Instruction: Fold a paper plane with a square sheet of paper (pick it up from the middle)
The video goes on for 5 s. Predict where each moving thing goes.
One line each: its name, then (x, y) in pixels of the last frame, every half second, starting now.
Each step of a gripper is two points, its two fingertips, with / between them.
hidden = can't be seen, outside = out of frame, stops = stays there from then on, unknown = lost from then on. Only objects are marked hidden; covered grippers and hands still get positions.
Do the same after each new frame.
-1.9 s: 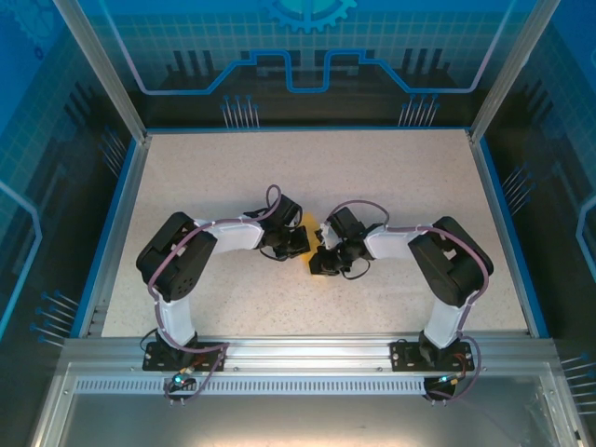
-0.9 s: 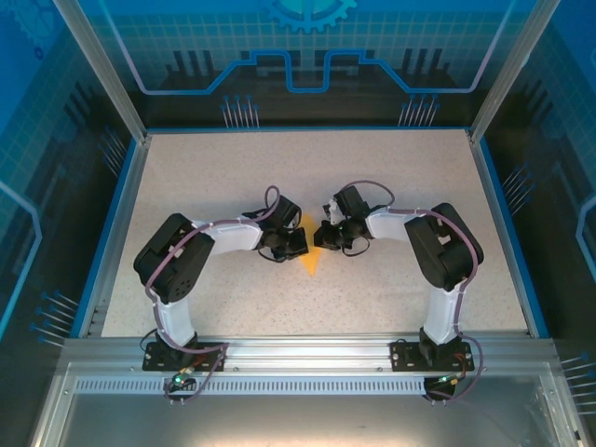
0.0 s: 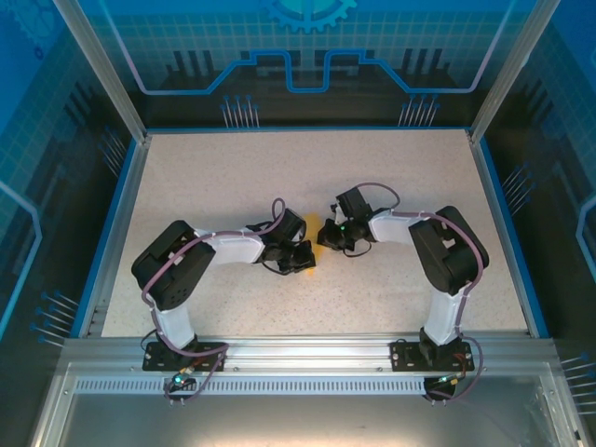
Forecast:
robot's left gripper: (311, 267)/(312, 267) (311, 268)/(312, 267) (311, 268)/(311, 268) (310, 268)/(311, 267) (304, 264)/(312, 262) (303, 261)/(314, 259) (308, 248)/(317, 246) (308, 244)/(313, 243) (304, 242)/(311, 240) stops
robot's right gripper: (319, 243)/(320, 243) (329, 229)/(331, 230) (317, 247)/(319, 247) (331, 230)/(332, 231) (318, 219)/(320, 220) (337, 226)/(341, 227) (332, 226)/(349, 231) (329, 239)/(344, 246) (324, 240)/(338, 248) stops

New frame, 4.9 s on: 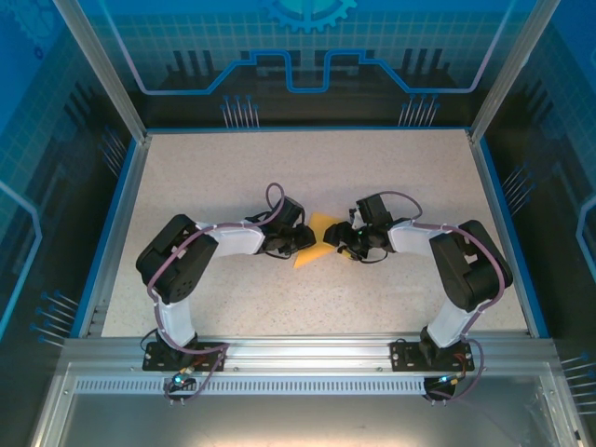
robot's left gripper: (303, 244)/(311, 241) (303, 244)/(311, 240) (303, 245)/(311, 240) (303, 245)/(311, 240) (303, 245)/(311, 240) (303, 245)/(311, 240) (302, 245)/(311, 239) (307, 249)/(316, 245) (309, 251)/(315, 248) (307, 255)/(310, 253) (307, 255)/(309, 254)
robot's right gripper: (324, 242)/(337, 251) (321, 240)/(334, 249) (322, 240)/(334, 250) (323, 240)/(335, 250) (323, 240)/(333, 250) (321, 242)/(327, 248) (322, 248)/(323, 249) (333, 252)/(333, 253) (328, 247)/(330, 249) (322, 248)/(327, 252) (317, 253)/(322, 256)

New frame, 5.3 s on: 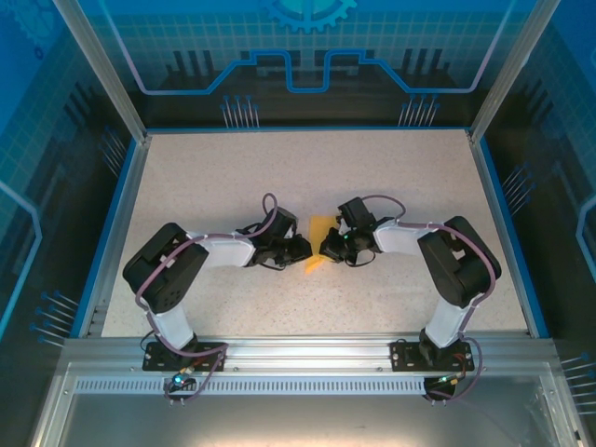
robot's left gripper: (305, 255)/(310, 254) (306, 254)/(316, 252) (307, 257)/(319, 257) (310, 258)/(320, 258) (312, 258)/(322, 259) (317, 253)/(327, 255) (318, 256)/(326, 258) (320, 251)/(331, 256) (319, 251)/(329, 256) (323, 253)/(327, 254) (326, 257)/(327, 257)
robot's right gripper: (321, 255)/(321, 255) (331, 249)/(331, 249) (323, 248)/(325, 249) (320, 245)/(326, 249) (324, 241)/(328, 243) (328, 243)/(329, 244) (330, 244)/(331, 244) (330, 243)/(330, 243) (331, 244)/(331, 244) (332, 242)/(338, 248) (344, 226)/(353, 233)

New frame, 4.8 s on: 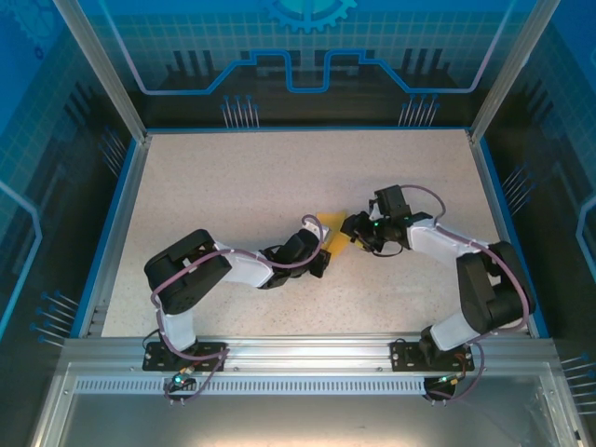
robot's left gripper: (325, 254)/(327, 255) (322, 256)/(322, 256) (321, 254)/(322, 254) (320, 255)/(321, 255) (318, 256)/(322, 255) (314, 254)/(322, 252) (314, 248)/(321, 246) stops
robot's right gripper: (342, 232)/(351, 240) (343, 231)/(350, 235) (330, 237)/(336, 240) (329, 239)/(335, 243) stops

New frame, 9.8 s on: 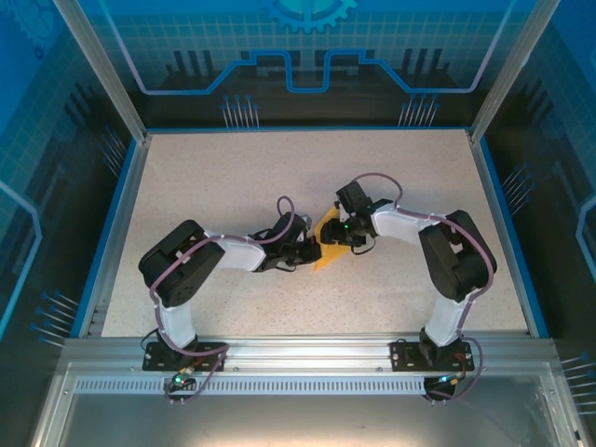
robot's right gripper: (325, 240)/(341, 242) (328, 240)/(342, 242) (331, 239)/(342, 242) (332, 239)/(343, 242) (333, 239)/(343, 242) (335, 240)/(343, 242) (335, 239)/(343, 242) (333, 225)/(340, 228) (324, 237)/(327, 238) (329, 238)/(332, 238) (332, 238)/(335, 238)

